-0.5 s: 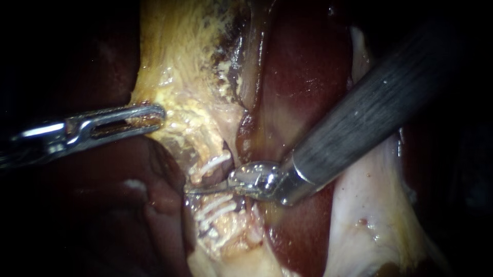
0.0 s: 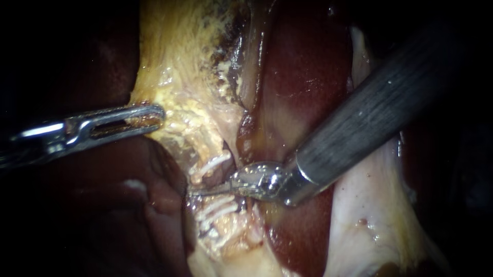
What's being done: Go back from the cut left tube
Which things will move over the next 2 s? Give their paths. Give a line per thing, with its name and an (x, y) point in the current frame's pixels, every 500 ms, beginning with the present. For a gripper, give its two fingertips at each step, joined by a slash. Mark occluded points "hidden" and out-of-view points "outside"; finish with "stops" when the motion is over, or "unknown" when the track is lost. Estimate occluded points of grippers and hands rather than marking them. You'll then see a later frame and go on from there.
left gripper: (165, 113)/(163, 121) (165, 112)/(163, 120) (163, 111)/(160, 119) (172, 110)/(170, 118) (180, 109)/(177, 118)
right gripper: (188, 192)/(188, 194) (190, 185)/(193, 208) (211, 193)/(226, 229) (254, 159)/(265, 199) (288, 132)/(297, 175)

